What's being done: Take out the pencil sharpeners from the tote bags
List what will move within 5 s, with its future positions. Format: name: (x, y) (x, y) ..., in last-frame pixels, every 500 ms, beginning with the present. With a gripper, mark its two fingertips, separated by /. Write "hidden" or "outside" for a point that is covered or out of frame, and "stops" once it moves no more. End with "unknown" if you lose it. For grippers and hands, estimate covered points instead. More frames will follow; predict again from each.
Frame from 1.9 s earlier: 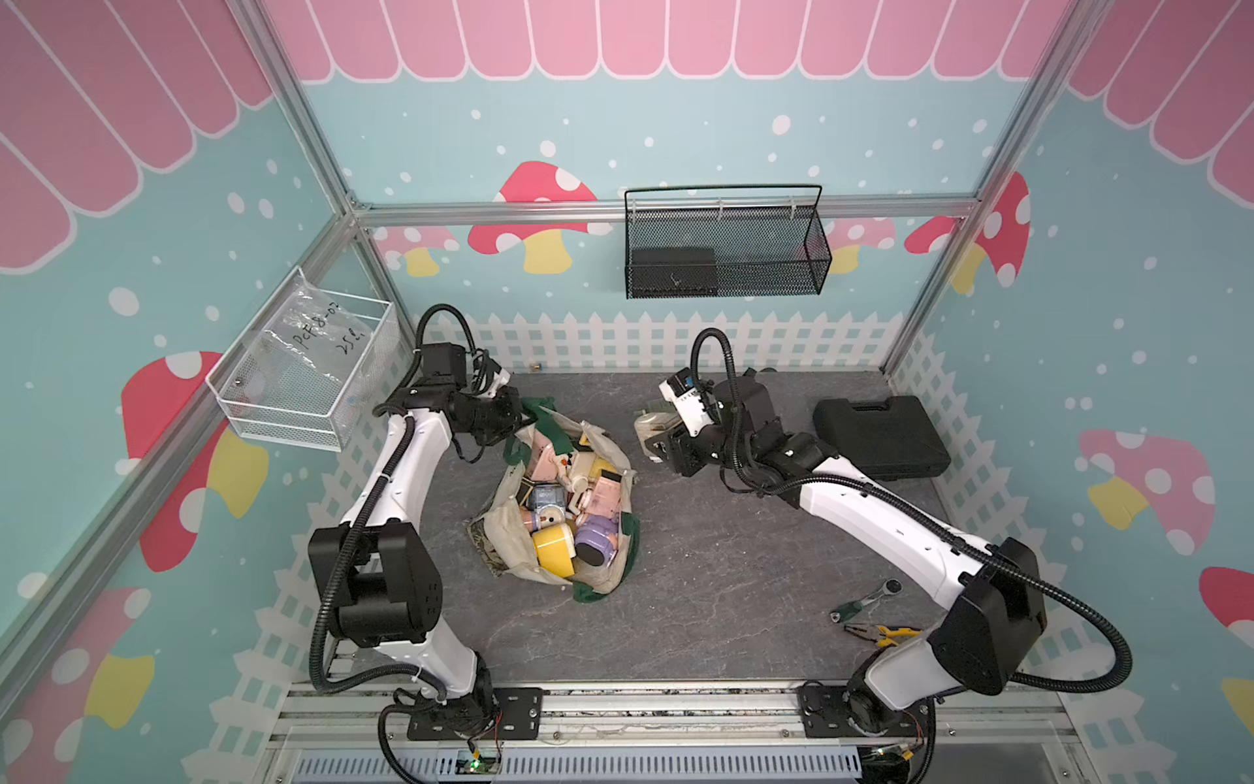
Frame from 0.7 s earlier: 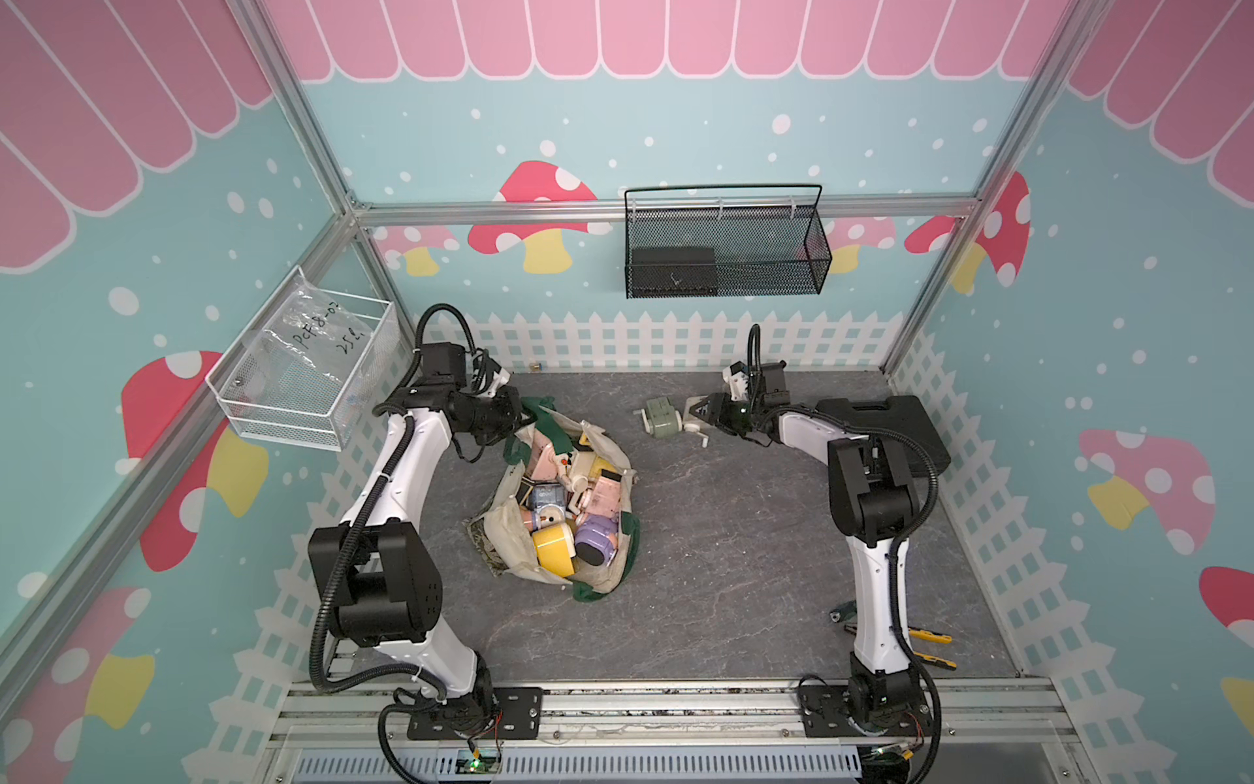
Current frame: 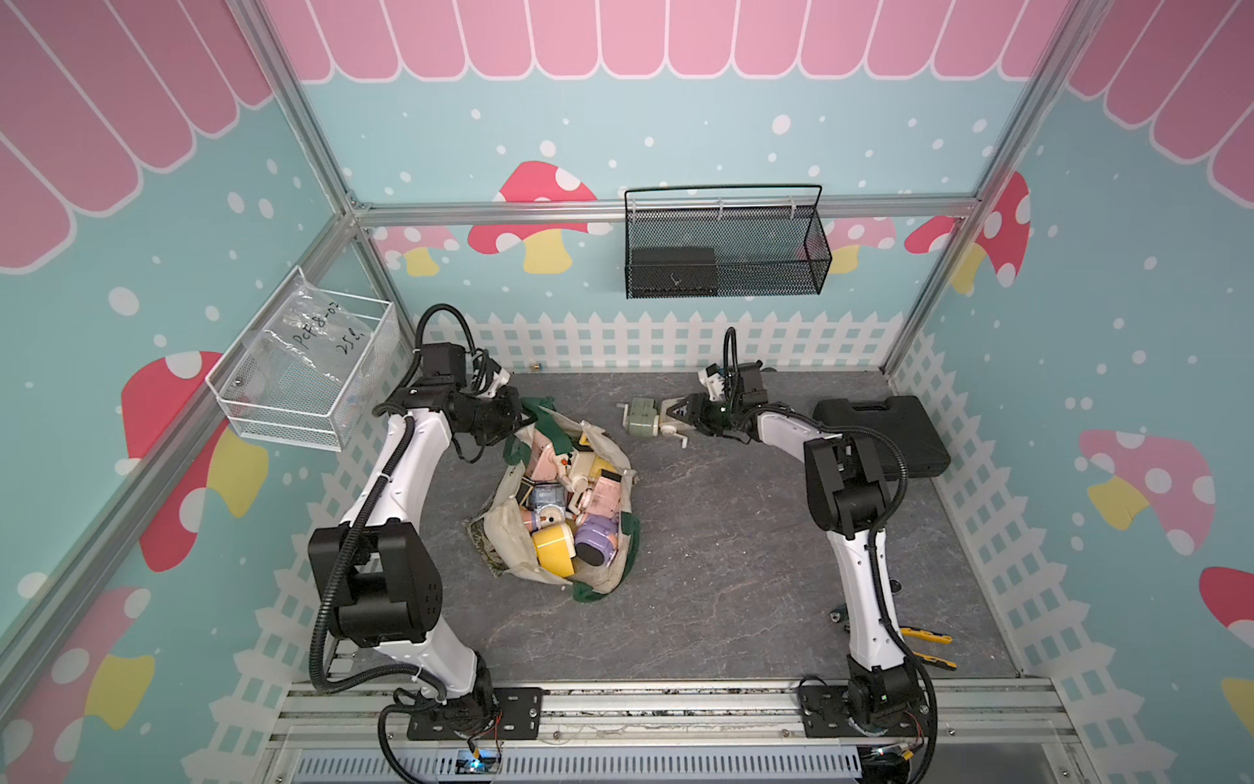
robot's right gripper: (669, 412)/(680, 420) (666, 416)/(682, 426) (681, 416)/(703, 423) (699, 411)/(721, 414) (627, 442)/(645, 419) (546, 472)/(564, 451) (534, 466)/(553, 453) (540, 459)/(559, 445) (555, 455)/(575, 440) (568, 507)/(580, 475) (545, 542)/(546, 507)

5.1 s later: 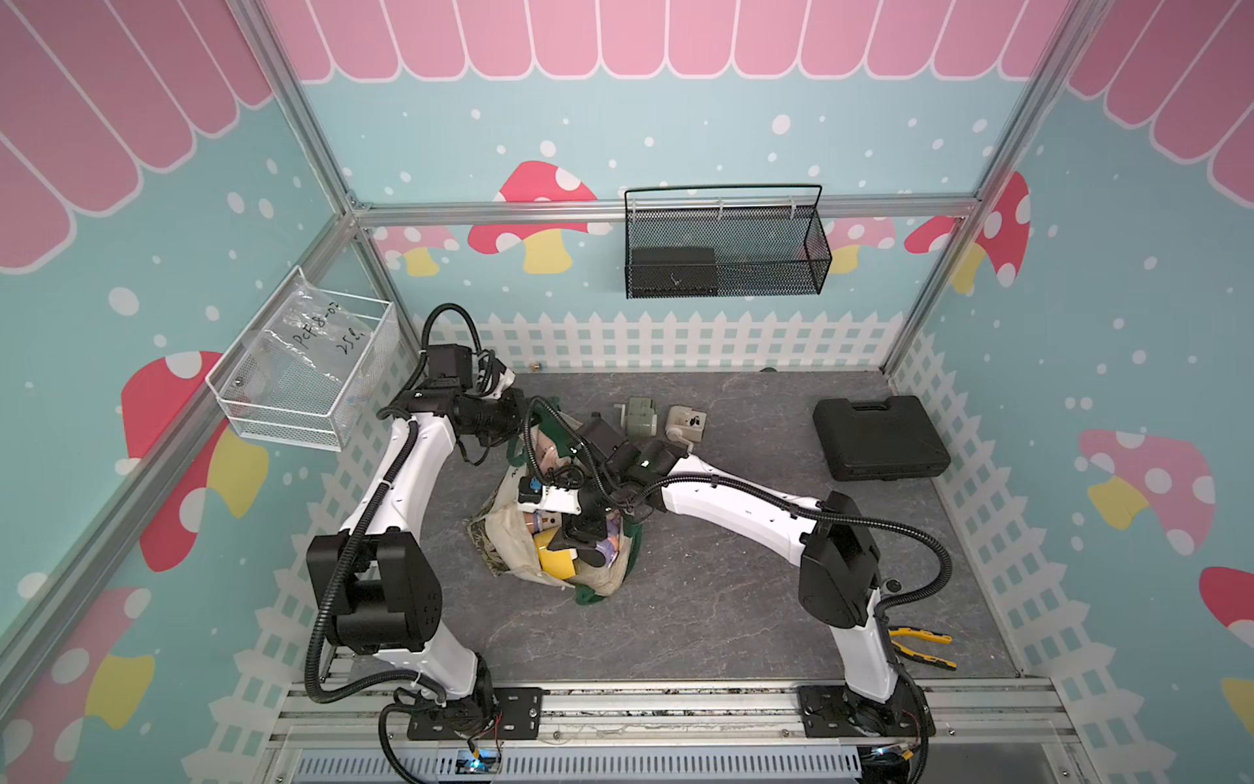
yellow pencil sharpener: (555, 553) (553, 553) (554, 553) (555, 554) (556, 554) (555, 553) (574, 514) (672, 431) (723, 423) (718, 421) (701, 414)
robot's right gripper: (550, 548)/(550, 513) (556, 562)/(555, 527) (560, 569)/(558, 537) (562, 575)/(561, 544) (558, 579)/(558, 553) (559, 573)/(560, 546) (583, 527)/(589, 499) (668, 447)/(685, 428) (718, 429)/(737, 426) (716, 419)/(732, 423) (694, 411)/(708, 416)

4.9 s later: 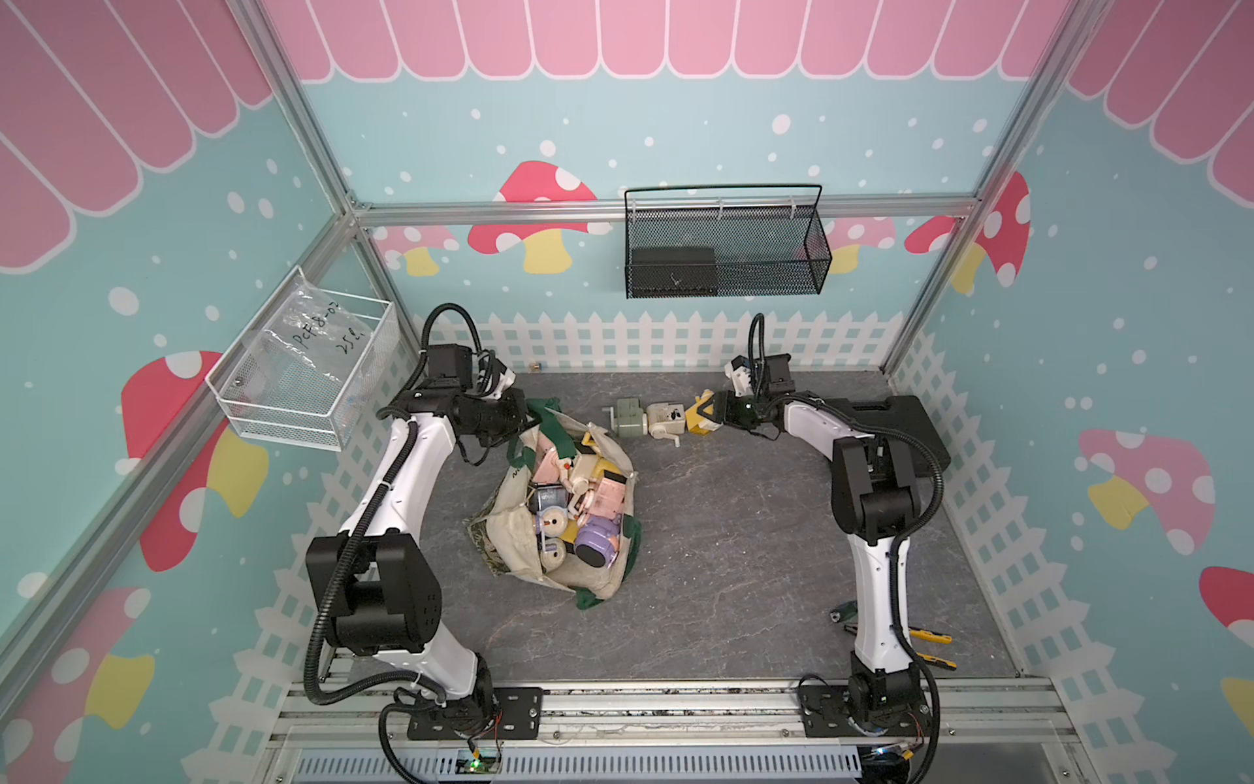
robot's right gripper: (699, 411)/(713, 416) (689, 413)/(704, 418) (692, 415)/(711, 420) (701, 421)/(722, 425) (702, 420)/(726, 424) (689, 415)/(710, 419) (685, 402)/(704, 399) (610, 479)/(625, 453) (579, 531)/(596, 492) (585, 555)/(597, 509) (591, 567)/(600, 514)

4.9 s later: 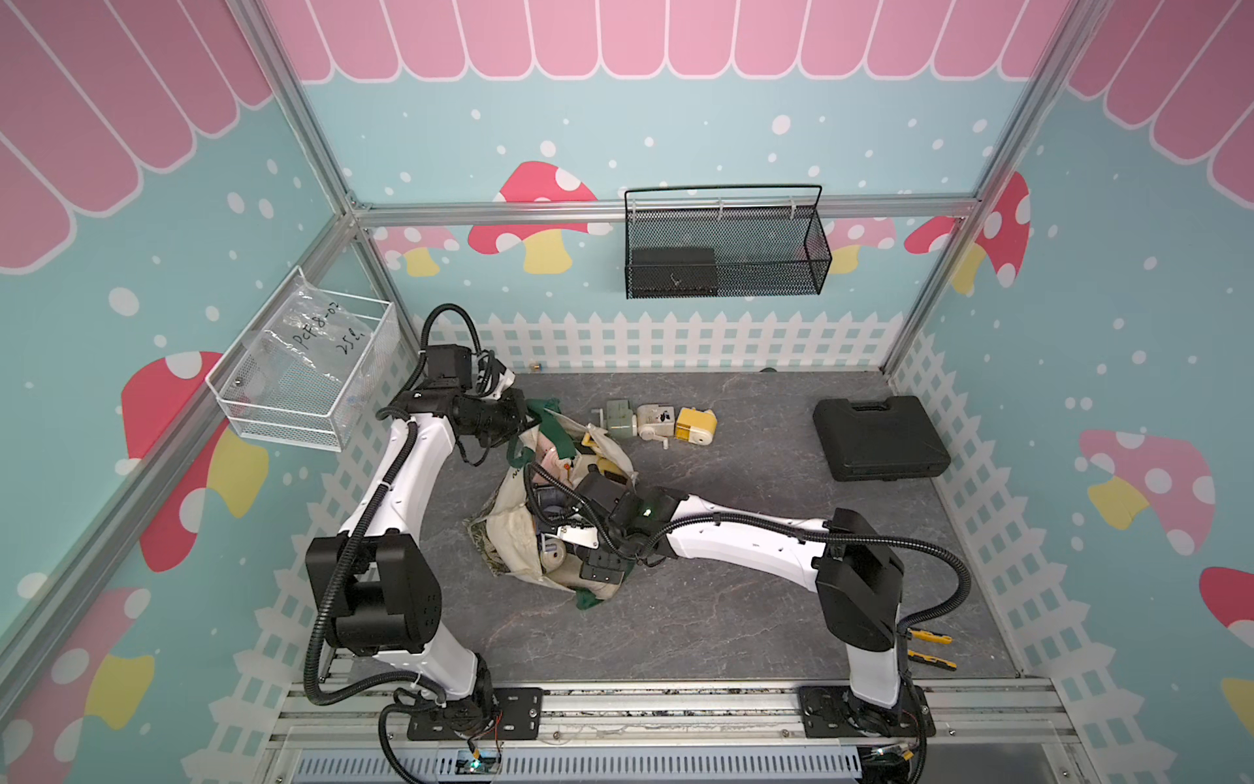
purple pencil sharpener: hidden hidden hidden hidden (590, 549) (590, 549) (594, 548) (600, 544) (603, 540) (604, 536) (605, 526)
robot's right gripper: (590, 566)/(600, 513) (589, 564)/(599, 514) (586, 558)/(597, 512) (577, 546)/(591, 499) (577, 521)/(591, 486) (568, 548)/(595, 521) (562, 543)/(610, 535) (573, 555)/(624, 556) (574, 550)/(621, 553) (582, 549)/(620, 548) (592, 543)/(629, 535)

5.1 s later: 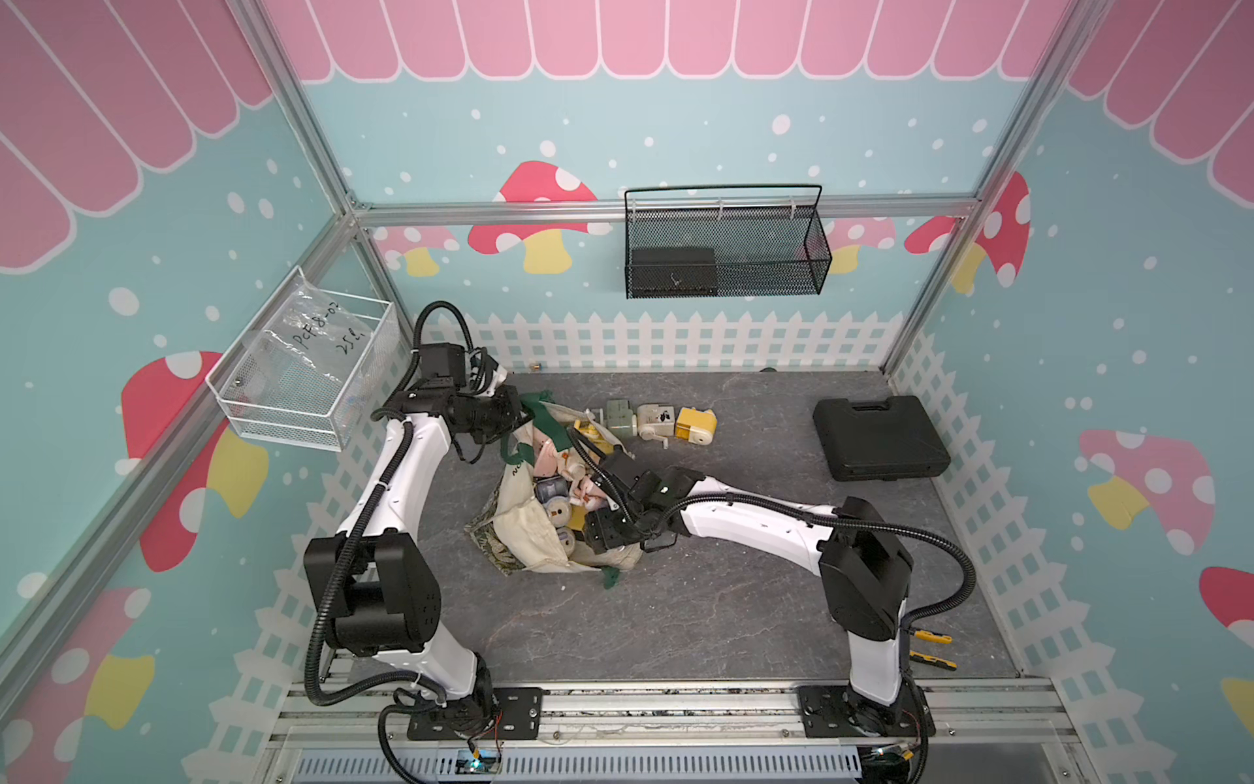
purple pencil sharpener: (605, 523) (605, 517) (620, 478) (679, 431) (730, 409) (735, 408) (735, 411) (733, 415) stops
robot's right gripper: (590, 538)/(626, 528) (588, 535)/(622, 521) (597, 511)/(628, 488) (672, 442)/(705, 430) (718, 422)/(749, 421) (718, 417)/(746, 423) (717, 414)/(743, 422) (713, 421)/(741, 430) (713, 419)/(747, 430) (728, 406)/(765, 412) (739, 425)/(768, 413)

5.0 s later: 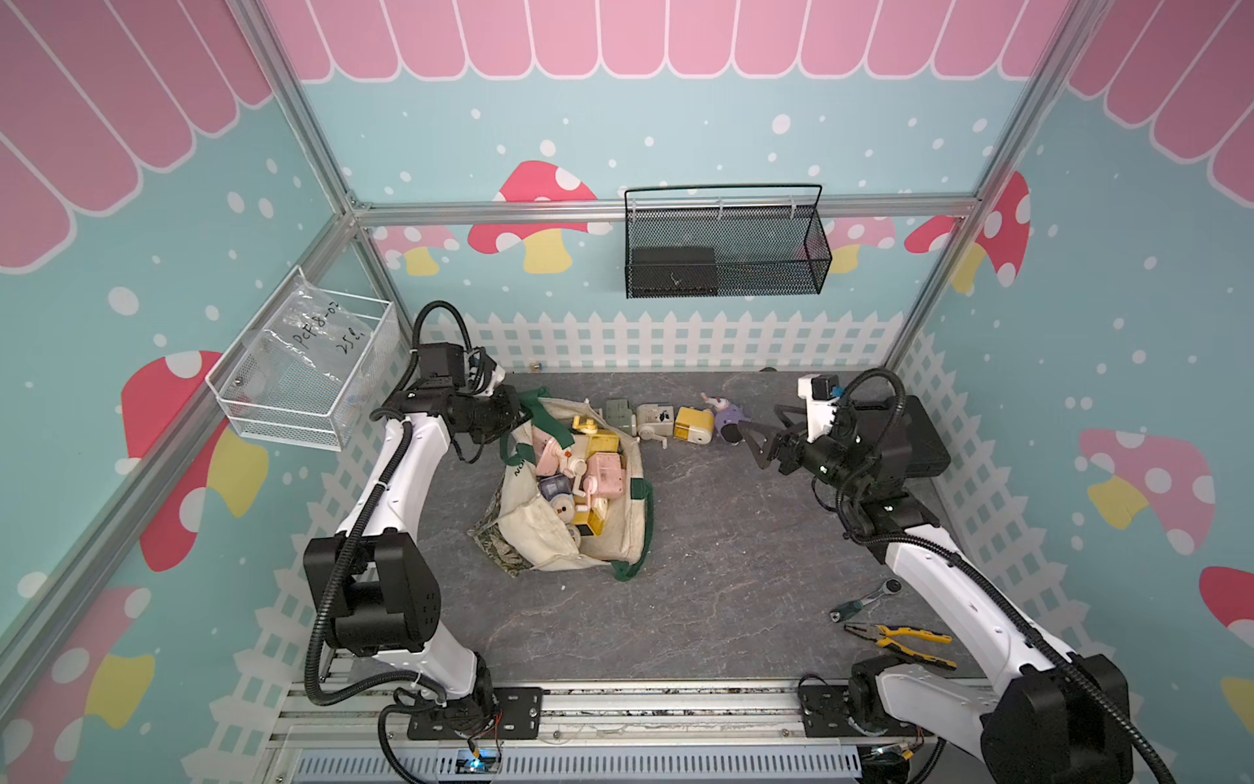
cream tote bag with green handles: (564, 490) (564, 490) (564, 490) (555, 512) stops
robot's right gripper: (739, 423)/(772, 410) (650, 459)/(668, 444) (628, 466)/(629, 465) (612, 517)/(613, 516) (623, 484)/(636, 465) (557, 499)/(568, 487) (545, 478)/(560, 470) (540, 470)/(558, 461) (541, 469)/(560, 460) (542, 466)/(557, 459) (554, 477)/(567, 469)

